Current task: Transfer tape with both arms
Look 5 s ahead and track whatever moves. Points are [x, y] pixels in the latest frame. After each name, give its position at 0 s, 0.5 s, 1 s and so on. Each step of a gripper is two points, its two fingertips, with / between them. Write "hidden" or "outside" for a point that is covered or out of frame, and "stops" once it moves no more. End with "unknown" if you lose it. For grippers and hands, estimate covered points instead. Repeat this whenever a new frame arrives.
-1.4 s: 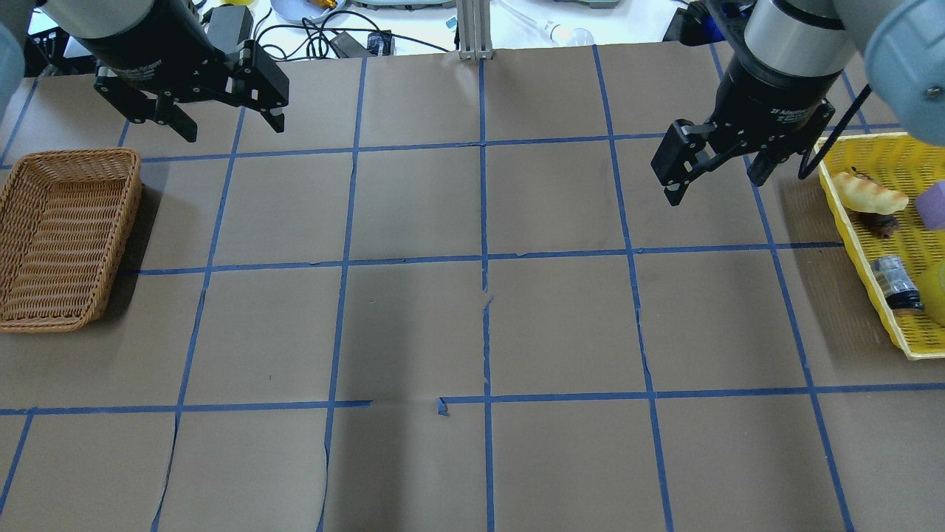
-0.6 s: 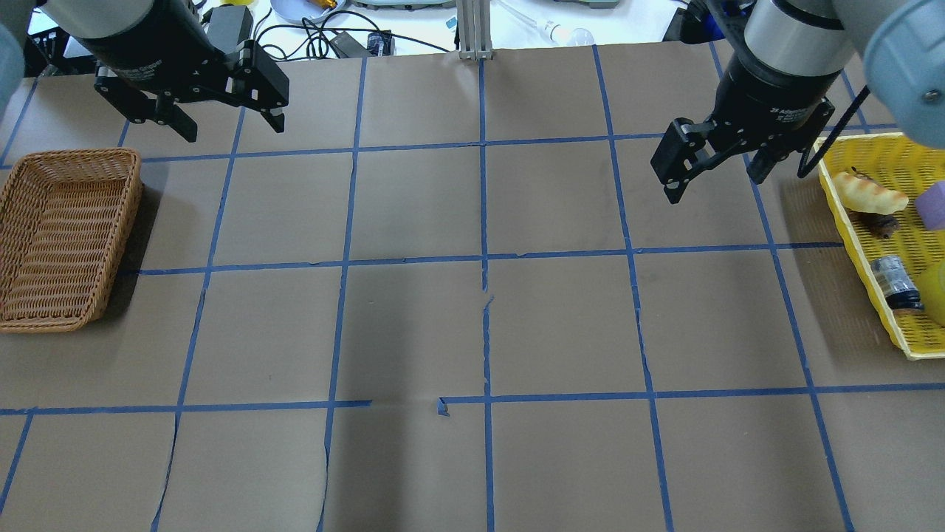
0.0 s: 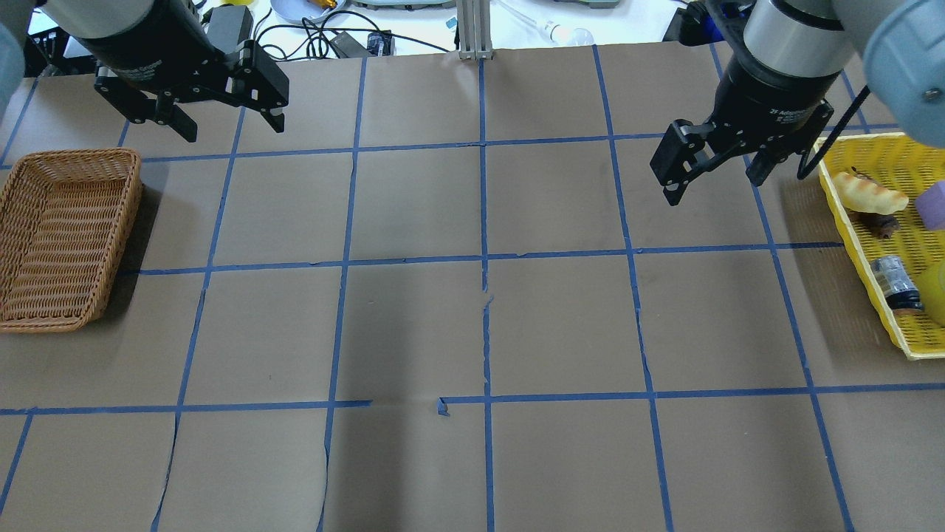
robot's right gripper: [672, 199]/[749, 182] [671, 199]/[748, 182] [671, 199]/[747, 182] [669, 200]/[745, 183] [668, 200]/[744, 183] [669, 200]/[745, 183] [712, 168]/[784, 152] [856, 169]/[918, 147] [937, 220]/outside [939, 279]/outside [937, 300]/outside

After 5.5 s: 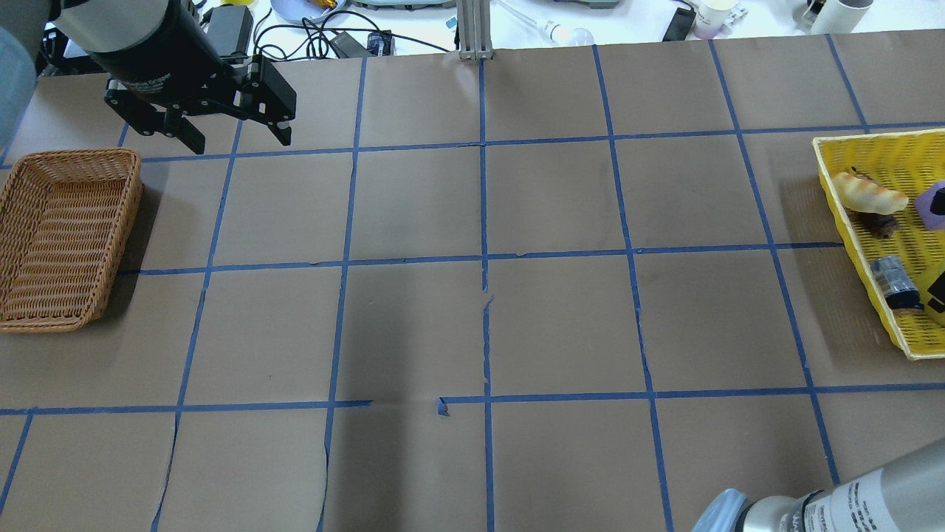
yellow tape roll: [942, 293] [943, 290] [943, 287] hidden [943, 241] [774, 208] [611, 216] [499, 225] [484, 237] stops
robot's left gripper: [206, 147]/[285, 138] [206, 147]/[285, 138] [206, 147]/[285, 138] [206, 147]/[285, 137] [203, 146]/[282, 137] [203, 147]/[282, 137] [203, 147]/[282, 138] [203, 147]/[282, 138] [202, 146]/[282, 137] [209, 155]/[286, 145] [257, 168]/[326, 160]
robot's right gripper: [941, 307]/outside [937, 308]/outside outside outside outside [740, 205]/[755, 204] [536, 199]/[549, 201] [461, 217]/[473, 221] [452, 223]/[467, 228] [463, 183]/[510, 198] [608, 121]/[672, 135]

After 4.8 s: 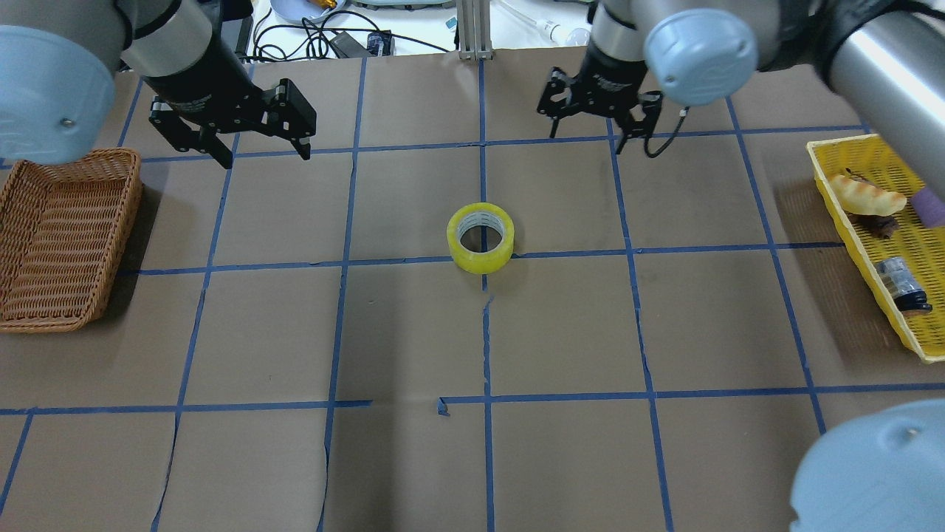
yellow tape roll: [481, 238] [481, 238] [481, 238] [481, 238] [462, 224] [414, 191] [287, 153] [110, 181] [73, 205] [71, 226] [72, 235]
robot's left gripper: [233, 164]/[304, 154] [339, 175]/[400, 169] [409, 201]/[462, 198] [429, 237]/[474, 236] [451, 242]/[465, 242] [402, 205]/[414, 203] [258, 158]/[271, 157] [80, 177]/[93, 179] [24, 207]/[35, 209] [45, 232]/[63, 235] [46, 185]/[90, 193]
robot's right gripper: [557, 135]/[616, 150] [702, 117]/[778, 126] [722, 134]/[804, 138] [695, 151]/[777, 152] [672, 162]/[753, 160] [670, 162]/[752, 159] [671, 164]/[751, 157] [657, 163]/[736, 158] stops

